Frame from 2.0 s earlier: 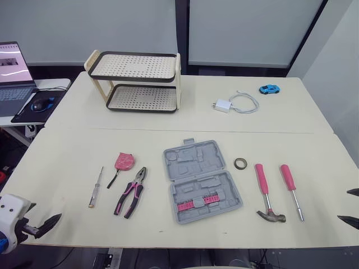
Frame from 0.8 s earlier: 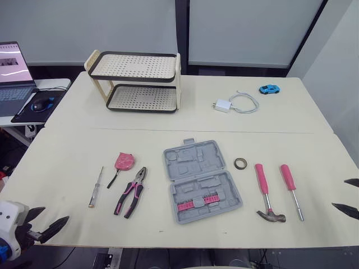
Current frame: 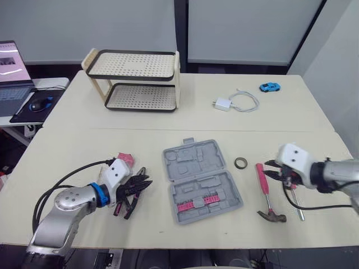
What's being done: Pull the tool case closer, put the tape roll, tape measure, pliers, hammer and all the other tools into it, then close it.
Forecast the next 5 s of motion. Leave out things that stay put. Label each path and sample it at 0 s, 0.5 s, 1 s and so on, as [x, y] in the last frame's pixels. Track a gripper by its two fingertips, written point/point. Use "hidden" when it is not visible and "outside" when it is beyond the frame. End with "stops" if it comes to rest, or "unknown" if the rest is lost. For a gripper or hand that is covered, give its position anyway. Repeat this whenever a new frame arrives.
grey tool case: [201, 182] [201, 182] [201, 182] [202, 181] [201, 184] [197, 194] [196, 205] [196, 214] [194, 217] [192, 220] [192, 220]
left gripper: [149, 176]/[153, 181] [164, 186]/[164, 188] [167, 183]/[168, 184] [173, 179]/[173, 181] [173, 181]/[173, 182] [169, 189]/[169, 191] [167, 198]/[167, 200] [167, 207]/[167, 208] [165, 209]/[165, 210] [163, 211]/[163, 213] [160, 209]/[160, 211]
right gripper: [264, 163]/[263, 171] [242, 169]/[241, 170] [231, 168]/[230, 169] [227, 168]/[227, 170] [226, 175]/[225, 177] [224, 188]/[223, 189] [224, 198]/[224, 200] [225, 206]/[225, 208] [225, 212]/[225, 214] [222, 213]/[222, 215] [225, 211]/[225, 213]

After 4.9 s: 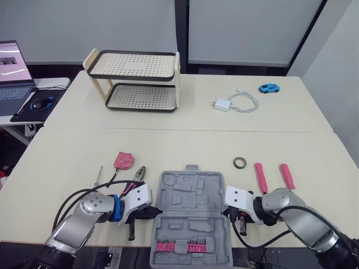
black tape roll: [241, 164] [241, 164] [241, 164] [241, 164] [241, 164] [241, 164] [241, 164] [243, 164] [241, 161] [176, 176] [169, 179]
left gripper: [162, 211]/[162, 212] [151, 202]/[151, 204] [109, 186]/[113, 189] [55, 199]/[75, 207] [65, 197]/[84, 209] [139, 166]/[146, 193] [169, 163]/[171, 194] [171, 164]/[171, 197] [157, 165]/[159, 195] [136, 170]/[137, 200] [140, 171]/[141, 202]
right gripper: [222, 212]/[222, 214] [238, 206]/[238, 208] [284, 190]/[281, 194] [348, 196]/[338, 211] [335, 180]/[320, 201] [272, 163]/[262, 179] [245, 161]/[237, 171] [241, 163]/[236, 169] [238, 161]/[236, 164] [173, 178]/[171, 181] [167, 179]/[164, 183]

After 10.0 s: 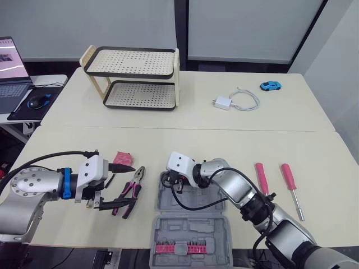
pink tape measure: [125, 161] [125, 161] [125, 161] [125, 161] [125, 161] [125, 161] [125, 161] [125, 161] [125, 161] [123, 167] [121, 174]
left gripper: [136, 170]/[137, 199] [115, 173]/[123, 197] [81, 180]/[97, 194] [46, 188]/[71, 192] [38, 202]/[63, 205] [38, 200]/[63, 205] [69, 182]/[93, 188] [103, 164]/[125, 168] [112, 168]/[128, 170] [113, 175]/[124, 177] [113, 183]/[120, 185]
right gripper: [166, 177]/[164, 180] [194, 177]/[192, 181] [242, 176]/[239, 181] [289, 175]/[285, 181] [336, 210]/[328, 218] [339, 200]/[321, 221] [234, 163]/[230, 195] [217, 159]/[211, 188] [211, 156]/[205, 186] [209, 158]/[204, 188] [207, 159]/[202, 190]

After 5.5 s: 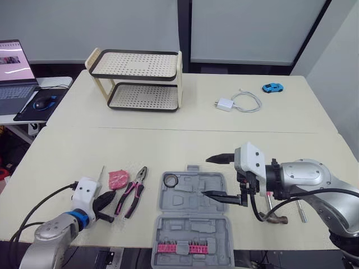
pink tape measure: [118, 180] [106, 199] [100, 212] [99, 215] [99, 215] [99, 215] [99, 215] [99, 215] [96, 217] [113, 213] [143, 202]
left gripper: [114, 191]/[116, 192] [101, 212]/[103, 213] [94, 226]/[97, 227] [94, 229]/[96, 231] [88, 231]/[98, 239] [88, 219]/[95, 238] [92, 201]/[91, 230] [97, 202]/[97, 230] [96, 206]/[96, 231] [113, 202]/[112, 226] [144, 191]/[142, 215]
right gripper: [205, 160]/[201, 192] [200, 171]/[198, 206] [195, 179]/[196, 217] [193, 182]/[195, 221] [192, 181]/[194, 221] [190, 179]/[192, 219] [188, 177]/[190, 217] [188, 179]/[190, 218] [188, 180]/[191, 219] [188, 181]/[191, 214] [186, 183]/[190, 204]

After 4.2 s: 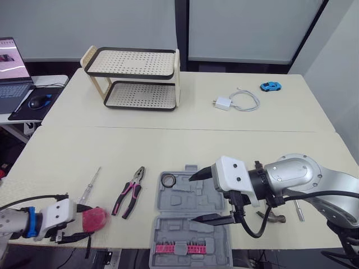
pink tape measure: [94, 220] [125, 209] [156, 198] [186, 187] [188, 186] [200, 189] [256, 219] [252, 230] [251, 229] stops
clear tester screwdriver: [90, 187] hidden hidden hidden hidden hidden hidden [97, 183] stops
left gripper: [94, 209]/[94, 233] [125, 198]/[124, 222] [157, 186]/[154, 211] [188, 175]/[185, 200] [190, 174]/[186, 198] [187, 172]/[184, 205] [178, 186]/[171, 222] [182, 198]/[172, 236] [184, 197]/[174, 235] [185, 196]/[176, 234] [187, 195]/[178, 233]
right gripper: [188, 180]/[191, 220] [187, 182]/[190, 210] [186, 184]/[189, 201] [185, 187]/[188, 191] [185, 186]/[188, 189] [198, 188]/[200, 191] [255, 219]/[256, 221] [250, 229]/[251, 231] [256, 227]/[252, 233] [263, 224]/[253, 234] [269, 222]/[254, 236]

